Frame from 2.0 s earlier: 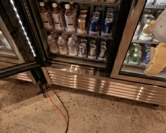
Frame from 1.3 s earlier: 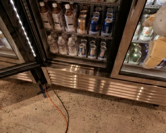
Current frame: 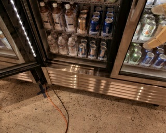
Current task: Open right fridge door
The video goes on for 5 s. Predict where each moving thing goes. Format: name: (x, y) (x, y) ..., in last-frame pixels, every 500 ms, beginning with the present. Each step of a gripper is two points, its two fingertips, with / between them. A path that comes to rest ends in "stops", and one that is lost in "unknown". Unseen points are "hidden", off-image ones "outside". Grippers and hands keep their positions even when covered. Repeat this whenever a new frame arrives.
gripper with yellow fingers: (145, 46)/(153, 10) (143, 38)/(153, 5) (142, 30)/(153, 1) (140, 23)/(152, 0) (138, 21)/(149, 0) (134, 23)/(145, 0) (132, 24)/(143, 0) (131, 24)/(142, 0) (131, 22)/(140, 2) (133, 18)/(138, 5) (135, 14)/(136, 8)

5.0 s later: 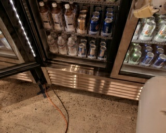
gripper with yellow fingers: (135, 14)/(136, 8) (135, 14)/(136, 8) (135, 14)/(136, 8) (135, 15)/(136, 8) (135, 15)/(136, 8) (134, 15)/(135, 9) (132, 16)/(131, 13) (132, 18)/(132, 12) (131, 21)/(132, 12) (131, 24)/(134, 9) (134, 27)/(139, 3)

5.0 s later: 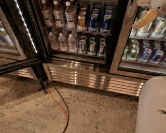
gripper with yellow fingers: (134, 27)/(139, 3) (133, 28)/(136, 6) (130, 26)/(133, 11) (128, 22)/(131, 15) (129, 13)/(133, 15) (130, 4)/(135, 13) (131, 0)/(136, 11) (128, 0)/(134, 7) (127, 0)/(135, 5) (129, 6)/(141, 13) (128, 24)/(142, 32)

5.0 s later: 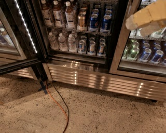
steel-framed glass fridge door: (142, 40) (143, 42) (132, 37) (116, 35) (117, 38) stops
gripper with yellow fingers: (128, 24)/(142, 32) (128, 30)/(144, 41) (129, 31)/(144, 44) (129, 31)/(145, 44) (129, 31)/(144, 43) (126, 30)/(141, 42) (117, 27)/(130, 37) (104, 19)/(116, 28) (95, 14)/(106, 20) (91, 12)/(101, 16) (87, 16)/(94, 18)

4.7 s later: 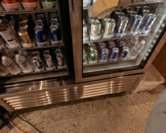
gripper with yellow fingers: (90, 13)/(99, 16) (86, 18)/(92, 18) (83, 20)/(87, 19) (83, 21)/(87, 19) (86, 19)/(88, 15) (84, 17)/(85, 6) (80, 16)/(82, 2) (76, 16)/(78, 0) (73, 17)/(73, 2) (72, 15)/(72, 2) (70, 12)/(71, 3)

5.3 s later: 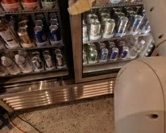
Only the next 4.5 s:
gripper with yellow fingers: (70, 11)/(70, 4) (70, 8)/(70, 4) (70, 6)/(69, 4) (69, 8)/(69, 6) (67, 7)/(66, 5) (68, 7)/(67, 5) (69, 6)/(68, 4) (70, 6)/(69, 4) (71, 6)/(70, 4) (72, 6)/(72, 4)

